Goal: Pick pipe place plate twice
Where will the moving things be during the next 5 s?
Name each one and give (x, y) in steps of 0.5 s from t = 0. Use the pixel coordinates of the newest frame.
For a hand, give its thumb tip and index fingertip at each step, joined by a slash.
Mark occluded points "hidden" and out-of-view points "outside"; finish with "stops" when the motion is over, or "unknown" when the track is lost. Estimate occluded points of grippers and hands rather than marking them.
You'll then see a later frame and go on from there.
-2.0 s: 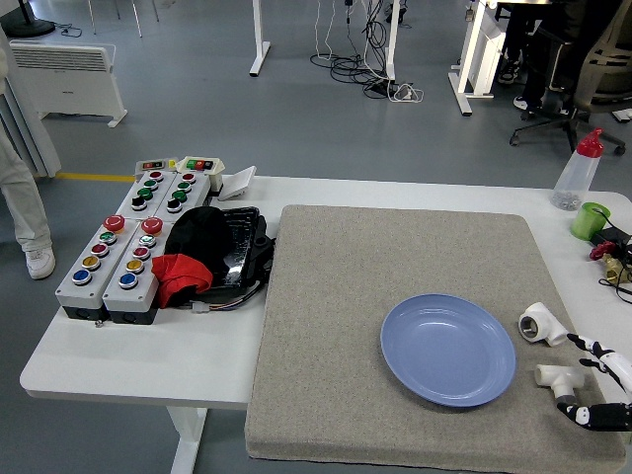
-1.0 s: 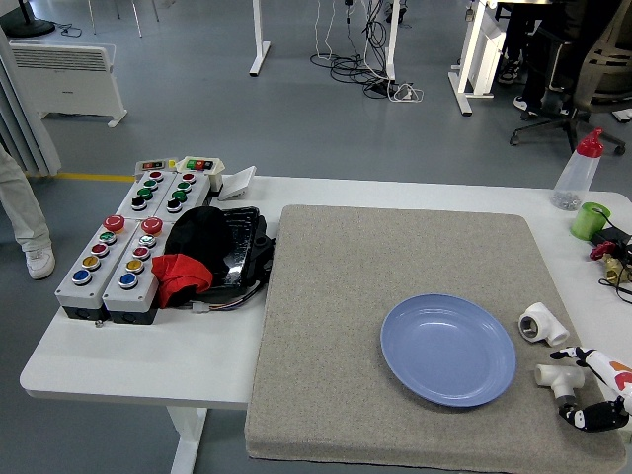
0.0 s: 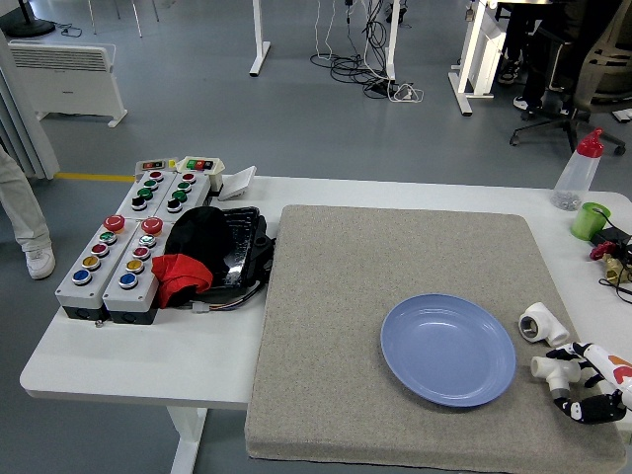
white tee pipe fitting with protruding metal thread: (556, 374) (523, 334) (467, 323) (424, 336) (415, 347) stops
white and black robot hand: (556, 400)/(548, 355) (524, 361)/(513, 313) (472, 350)/(457, 303) (432, 360)/(413, 318) (424, 370)/(404, 326) (441, 361)/(425, 301) (512, 313)/(505, 253) (540, 331)/(533, 272) (537, 351)/(525, 291) (535, 346)/(523, 293) (532, 343)/(518, 308)

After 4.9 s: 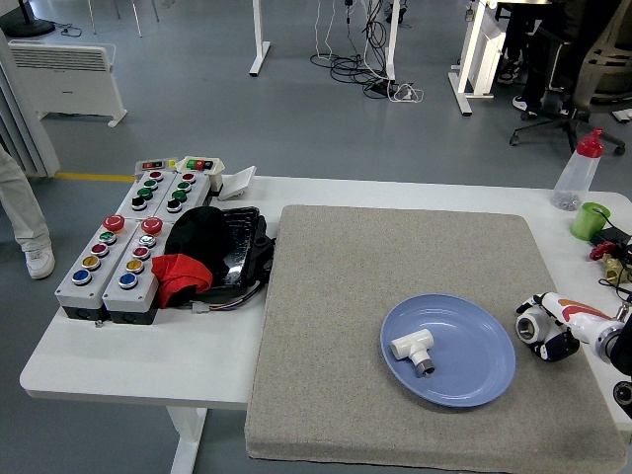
white pipe fitting with wide threaded socket: (539, 326) (538, 312) (492, 308) (478, 339) stops
white and black robot hand: (532, 346)/(517, 311) (532, 331)/(518, 296) (487, 329)/(467, 291) (475, 358)/(452, 323) (475, 366)/(449, 309) (483, 327)/(471, 270) (553, 268)/(564, 232) outside outside outside (630, 374)/(623, 311)

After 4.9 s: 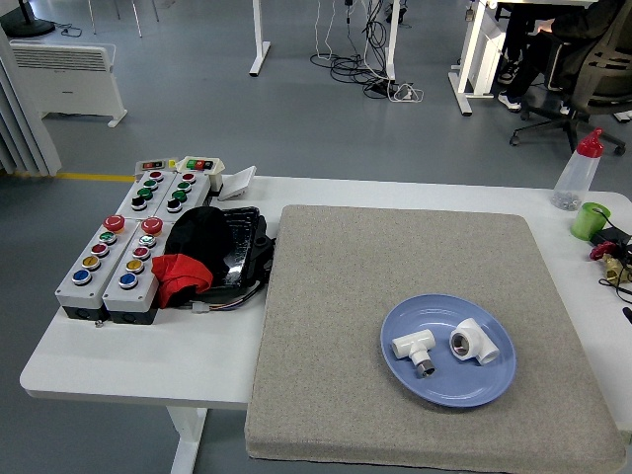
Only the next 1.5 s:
white and black robot hand: (630, 373)/(625, 310) (630, 378)/(617, 313) (630, 382)/(610, 316) (630, 383)/(608, 318)

